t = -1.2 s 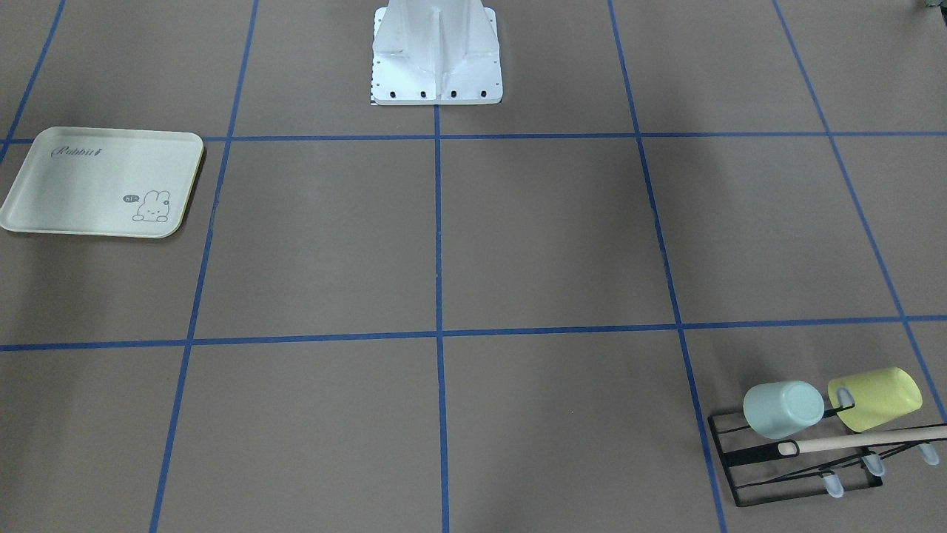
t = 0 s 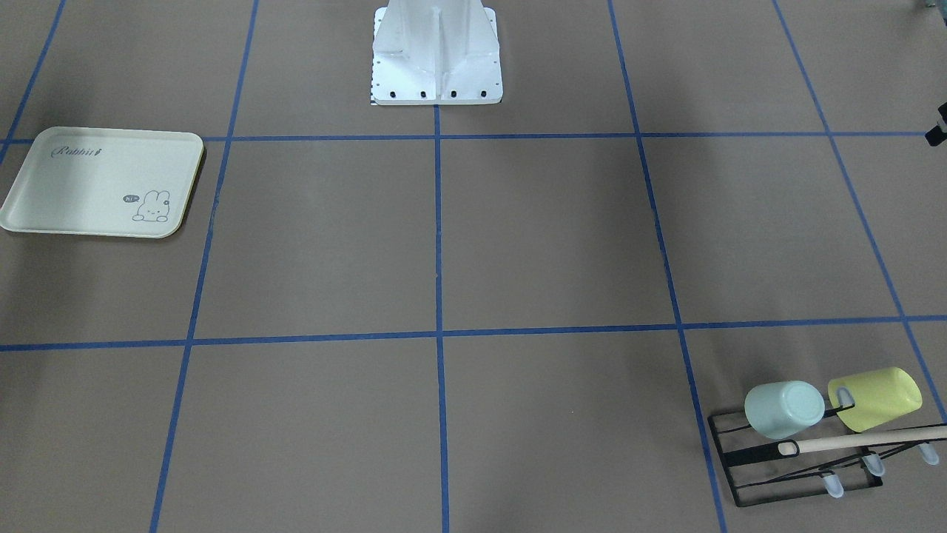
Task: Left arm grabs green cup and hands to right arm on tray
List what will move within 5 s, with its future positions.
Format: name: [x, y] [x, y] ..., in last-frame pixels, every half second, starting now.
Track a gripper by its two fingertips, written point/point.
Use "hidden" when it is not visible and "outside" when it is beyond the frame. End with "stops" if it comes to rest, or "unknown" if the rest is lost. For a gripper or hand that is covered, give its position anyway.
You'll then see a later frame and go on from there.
robot's left gripper: outside/[931, 142] outside/[926, 143] outside/[901, 159] [904, 244]/[841, 238] [845, 326]/[776, 324] [826, 362]/[757, 361] [836, 378]/[768, 380] [835, 391]/[769, 394] [832, 396]/[765, 399] [823, 397]/[759, 400] [817, 398]/[756, 400]

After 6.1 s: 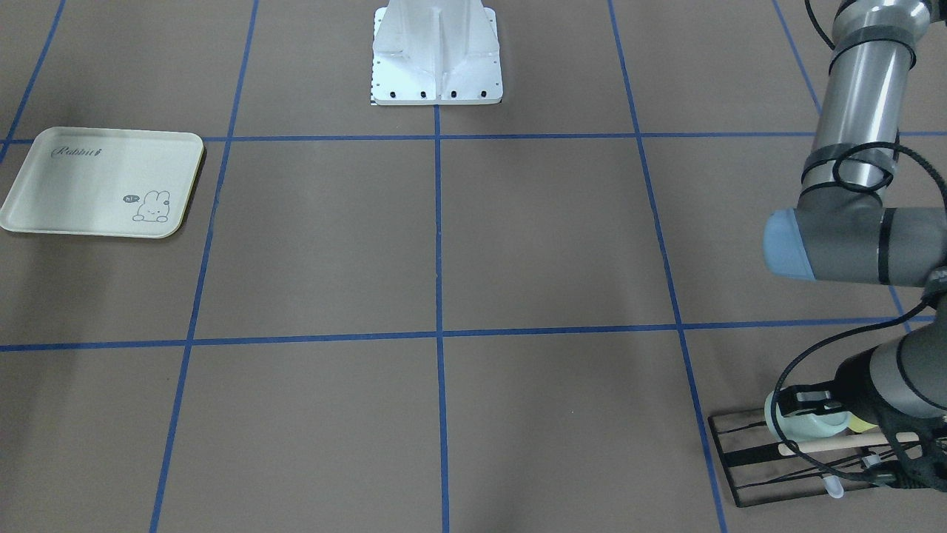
pale green cup: [806, 412] [734, 349] [662, 286] [589, 227] [516, 181] [444, 134] [429, 90] [426, 58] [414, 45] [402, 31] [390, 21]
robot's left gripper: [838, 404]/[790, 406] [860, 380]/[808, 383] [772, 286]/[723, 288] [602, 210]/[559, 207] [531, 177]/[498, 167] [458, 137]/[434, 120] [448, 87]/[437, 65] [429, 55]/[424, 30] [417, 40]/[413, 17] [407, 32]/[402, 9] [399, 24]/[393, 0]
robot's right gripper: outside outside [5, 236]/outside [71, 241]/[17, 253] [135, 212]/[92, 232] [202, 171]/[167, 203] [268, 118]/[249, 160] [297, 70]/[295, 117] [316, 41]/[323, 90] [328, 30]/[339, 79] [336, 33]/[347, 81]

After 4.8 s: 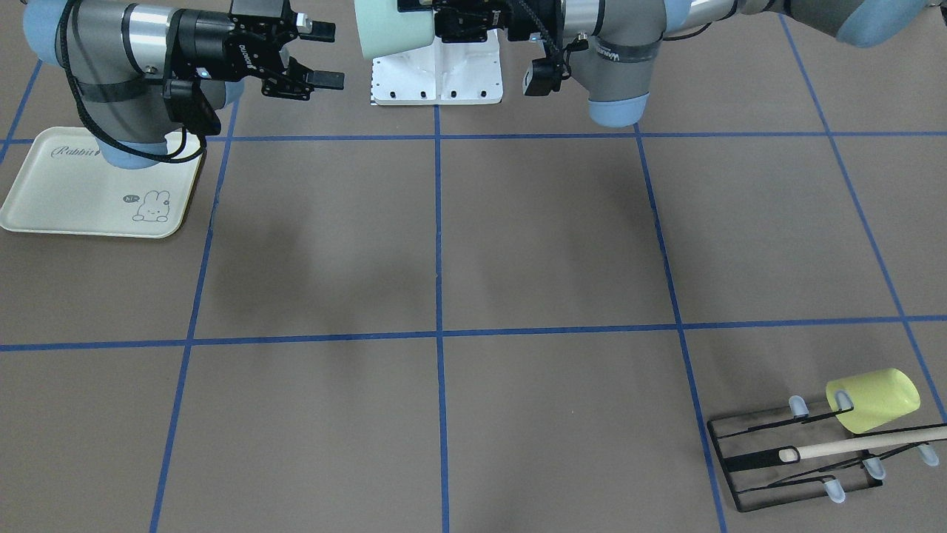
pale green cup: [394, 22] [383, 19] [373, 18] [367, 22] [362, 24] [359, 20] [353, 15] [324, 38] [267, 109] [218, 169] [171, 225]
robot's left gripper: [403, 27]/[398, 4] [392, 21]/outside [383, 19]/outside [375, 26]/[368, 3] [371, 29]/[364, 8] [369, 23]/[361, 1] [375, 22]/outside [407, 58]/[401, 26] [498, 145]/[483, 117] [611, 222]/[586, 203] [724, 242]/[690, 230]
robot's right gripper: [334, 33]/[345, 81] [339, 31]/[350, 79] [344, 20]/[355, 67] [348, 14]/[358, 59] [356, 24]/[361, 46] [351, 23]/[355, 39] [349, 25]/[350, 27] [331, 38]/[332, 40] [260, 123]/[260, 125] [201, 207]/[200, 208] [118, 262]/[117, 263]

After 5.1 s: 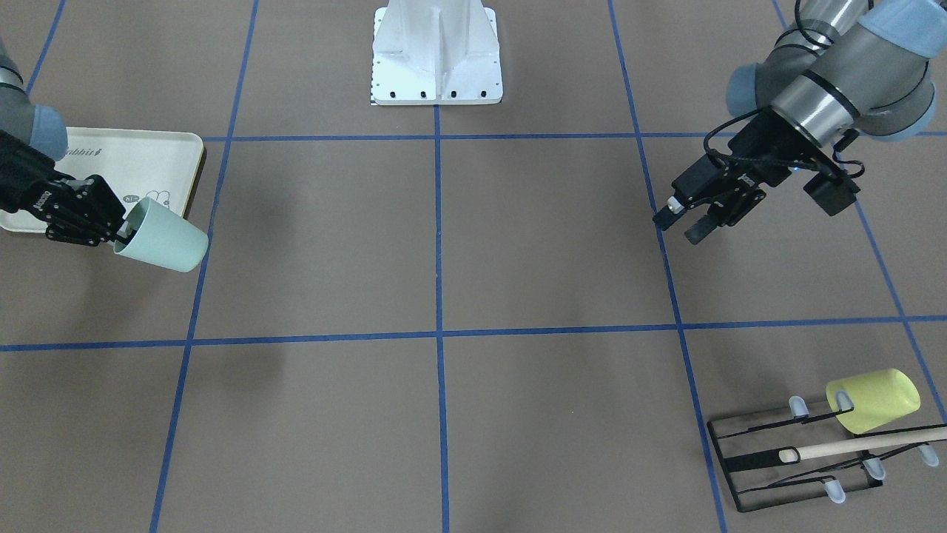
pale green cup: [161, 237] [95, 223] [49, 209] [47, 195] [60, 183] [72, 170] [82, 160] stops
robot's left gripper: [746, 241]/[709, 230] [848, 234]/[795, 228] [911, 217]/[849, 213] [922, 197]/[860, 195] [909, 166]/[850, 161] [908, 157]/[850, 151] [909, 157]/[850, 151] [909, 158]/[850, 152] [908, 159]/[850, 153] [912, 156]/[852, 149] outside/[893, 128]
robot's right gripper: [99, 268]/[98, 269] [46, 255]/[45, 256] [41, 222]/[39, 222] [20, 198]/[18, 198] [20, 184]/[18, 185] [62, 175]/[61, 176] [75, 175]/[73, 176] [75, 177]/[74, 177] [76, 177]/[71, 178] [85, 167]/[38, 176] [35, 166]/outside

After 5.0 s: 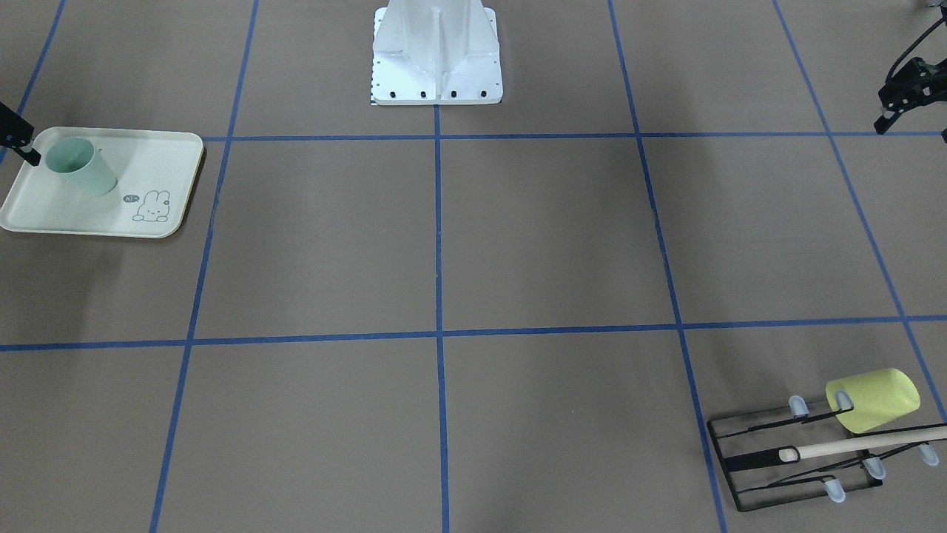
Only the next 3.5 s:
robot's left gripper: outside/[888, 129] outside/[932, 118] outside/[935, 116] outside/[940, 116] outside/[945, 120] stops
robot's right gripper: [38, 166]/outside outside outside outside outside outside stops

